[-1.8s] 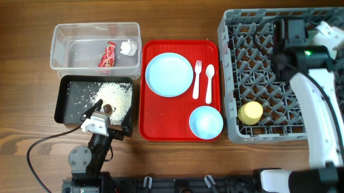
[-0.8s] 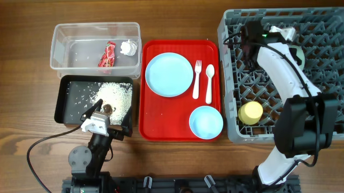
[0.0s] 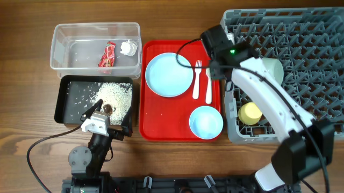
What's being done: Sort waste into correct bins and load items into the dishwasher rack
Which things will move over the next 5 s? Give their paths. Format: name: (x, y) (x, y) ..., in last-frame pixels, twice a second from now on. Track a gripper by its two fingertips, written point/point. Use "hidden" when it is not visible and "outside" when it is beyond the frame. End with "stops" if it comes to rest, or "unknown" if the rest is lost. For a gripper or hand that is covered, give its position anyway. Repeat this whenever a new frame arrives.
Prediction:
light blue bowl: (206, 122) (206, 122) (206, 122) (202, 111) (213, 90) (276, 49) hidden hidden (332, 56) (328, 63) (325, 64)
robot's right gripper: (219, 71)/(231, 68) (199, 106)/(213, 100) (207, 110)/(216, 104) (210, 109)/(210, 109) (220, 79)/(220, 79) (318, 65)/(318, 65) outside (343, 76)/outside (339, 58)/(339, 58) (337, 66)/(337, 66) (330, 63)/(332, 63)

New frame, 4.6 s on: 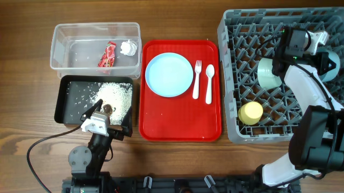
light blue bowl: (327, 65) (325, 64) (324, 63) (324, 62) (326, 62) (317, 60) (308, 67) (300, 69) stops
robot's right gripper: (336, 66)/(336, 66) (329, 63)/(332, 63) (329, 62)/(329, 62) (333, 63)/(333, 63) (336, 64)/(336, 64) (325, 63)/(327, 62) (308, 62)/(321, 60) (247, 49)/(266, 42) (173, 74)/(191, 68) (180, 74)/(193, 75) (184, 77)/(190, 78)

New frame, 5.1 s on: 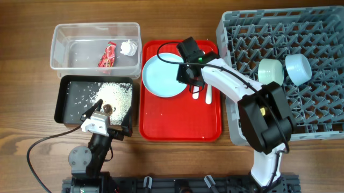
light blue plate: (166, 75) (164, 75) (194, 49) (252, 28) (274, 21) (261, 26) (256, 31) stops
robot's right gripper: (183, 78)/(190, 79) (186, 81)/(187, 81) (213, 57)/(214, 57) (287, 35)/(287, 35) (288, 20)/(289, 20) (273, 13)/(273, 13) (252, 15)/(260, 11) (178, 76)/(197, 66) (184, 75)/(202, 76) (191, 80)/(199, 80) (196, 82)/(197, 82)

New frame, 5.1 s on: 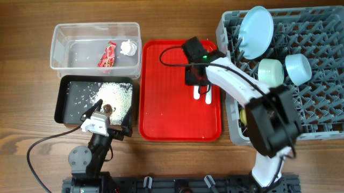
white plastic fork: (197, 80) (213, 68) (229, 56) (233, 58) (233, 62) stops
white plastic spoon: (210, 84) (210, 84) (210, 84) (210, 84) (209, 84) (205, 84) (210, 78) (238, 61) (236, 60) stops
robot's right gripper: (196, 78)/(197, 78) (230, 51)/(232, 51) (234, 53)/(245, 51) (195, 70)/(210, 66) (199, 83)/(211, 81) (201, 82)/(203, 82) (208, 66)/(210, 66) (245, 50)/(247, 50) (234, 51)/(250, 49) (228, 74)/(262, 59) (246, 91)/(285, 73)

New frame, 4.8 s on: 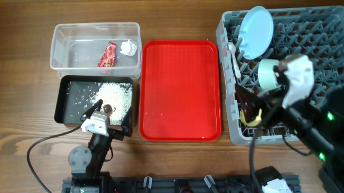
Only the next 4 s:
robot's right gripper: (238, 87)/(274, 69) (240, 89)/(275, 75) (230, 107)/(260, 96) stops

